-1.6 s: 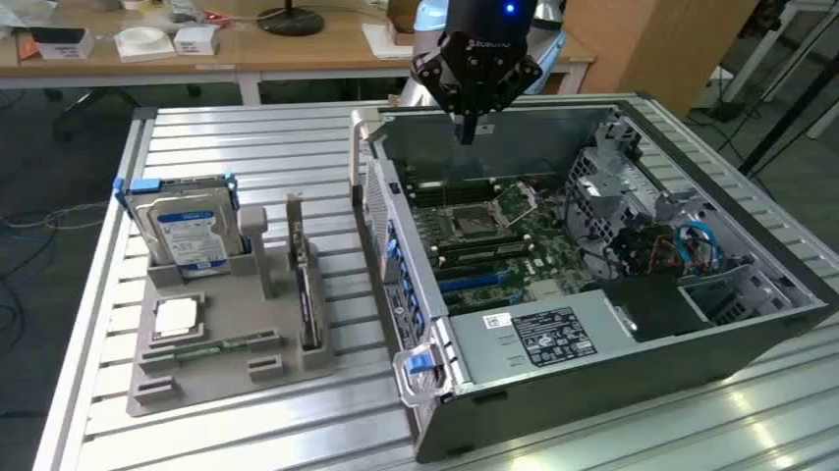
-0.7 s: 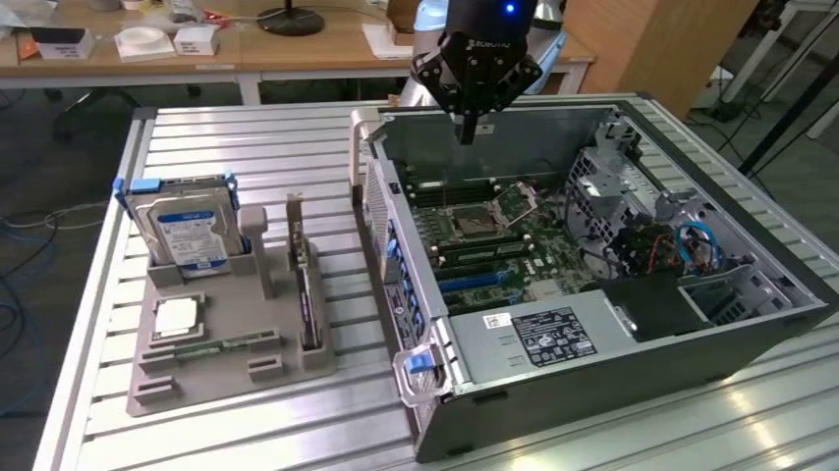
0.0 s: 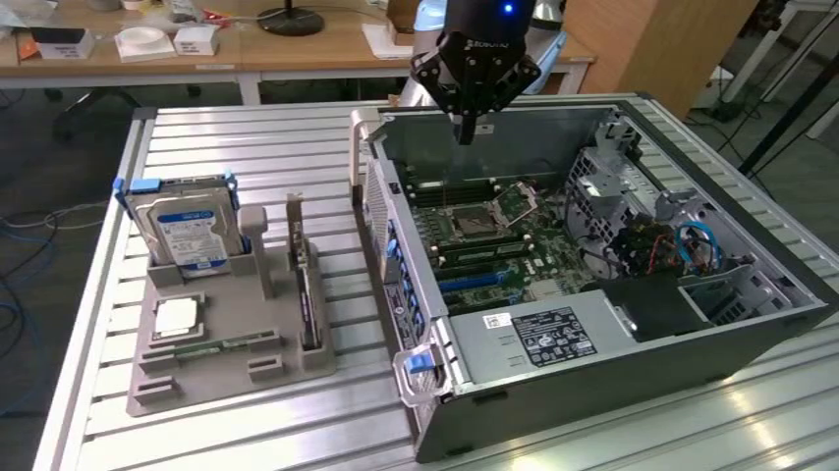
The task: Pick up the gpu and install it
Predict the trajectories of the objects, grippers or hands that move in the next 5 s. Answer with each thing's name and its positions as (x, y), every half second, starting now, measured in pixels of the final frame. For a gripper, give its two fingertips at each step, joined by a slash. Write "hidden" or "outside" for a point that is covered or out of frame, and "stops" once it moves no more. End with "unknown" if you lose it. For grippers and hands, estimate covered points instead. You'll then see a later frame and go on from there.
gripper: (461, 141)/(461, 141) (459, 142)/(458, 142) (456, 142)/(456, 142) (453, 143)/(452, 143) (450, 143)/(449, 143) (448, 143)/(447, 143) (444, 144)/(444, 144) (441, 144)/(440, 144) (436, 145)/(436, 145) (432, 145)/(431, 145) (429, 146)/(428, 146)

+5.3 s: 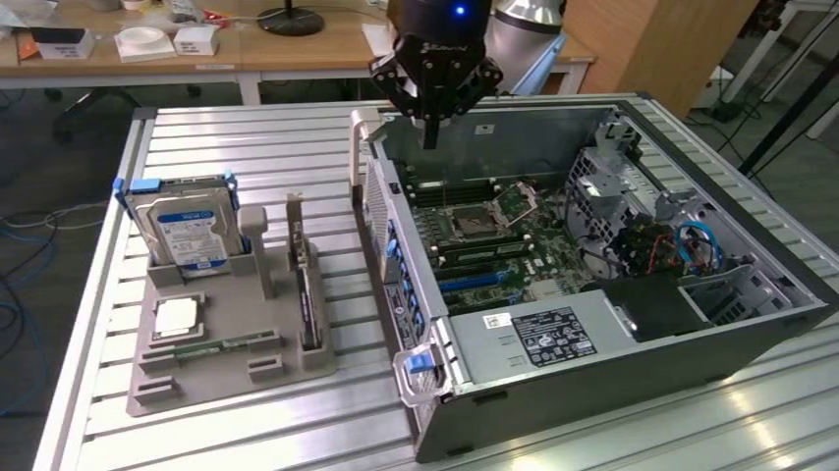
gripper: (426, 146)/(426, 146) (423, 147)/(423, 147) (420, 147)/(419, 147) (417, 147)/(416, 147) (414, 148)/(413, 148) (410, 148)/(410, 148) (407, 149)/(406, 149) (403, 149)/(403, 149) (400, 150)/(399, 150) (396, 150)/(395, 150) (392, 151)/(391, 151)

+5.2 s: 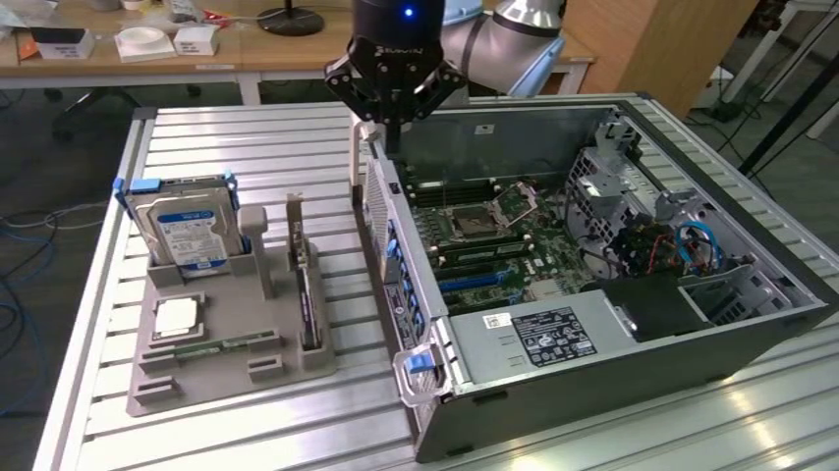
gripper: (390, 151)/(389, 151) (385, 152)/(385, 152) (380, 152)/(380, 152) (375, 153)/(375, 153) (370, 153)/(370, 153) (365, 154)/(365, 154) (360, 155)/(360, 155) (355, 155)/(355, 155) (350, 156)/(349, 156) (344, 157)/(344, 157) (339, 157)/(339, 157)

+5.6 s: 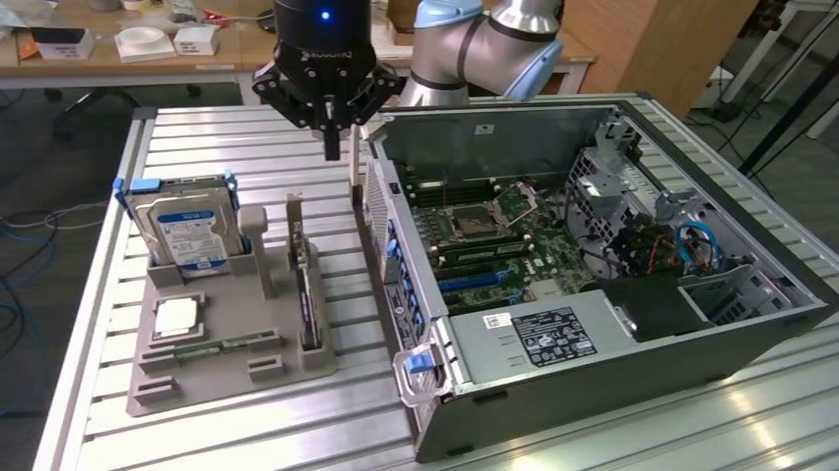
gripper: (332, 158)/(332, 158) (327, 159)/(326, 159) (321, 159)/(320, 159) (315, 160)/(314, 160) (309, 161)/(308, 161) (302, 162)/(302, 162) (296, 162)/(296, 162) (291, 163)/(290, 163) stops

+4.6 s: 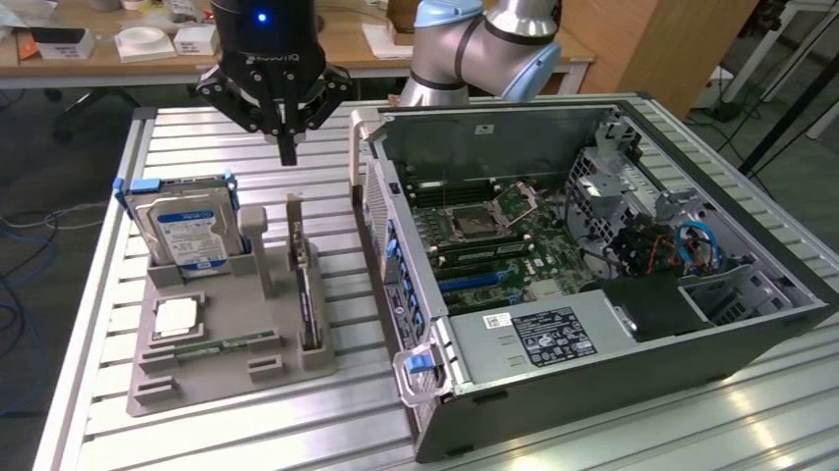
gripper: (290, 163)/(289, 163) (291, 163)/(288, 163) (300, 162)/(278, 164) (308, 161)/(270, 163) (308, 161)/(270, 163) (309, 164)/(270, 166) (310, 170)/(271, 172) (310, 176)/(271, 178) (310, 181)/(270, 183) stops

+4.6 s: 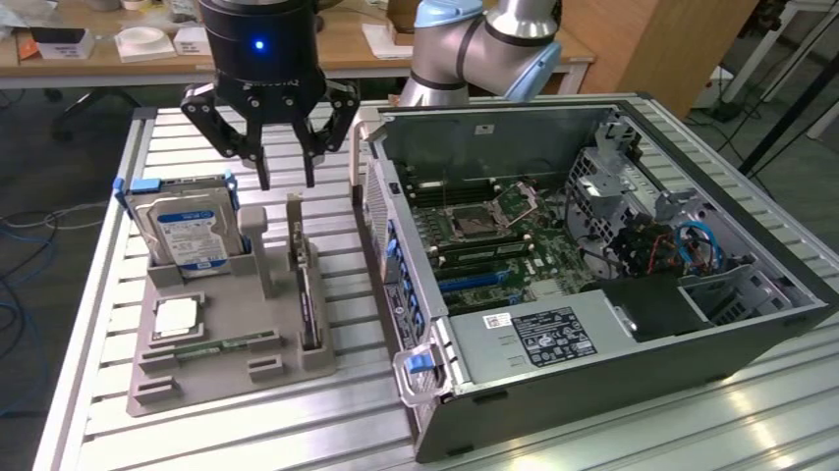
gripper: (309, 185)/(269, 187) (309, 185)/(269, 187) (309, 187)/(269, 190) (309, 191)/(270, 194) (310, 196)/(271, 198) (310, 200)/(271, 203) (310, 206)/(273, 209) (311, 212)/(274, 215) (312, 217)/(274, 220) (312, 221)/(275, 224) (312, 224)/(276, 227)

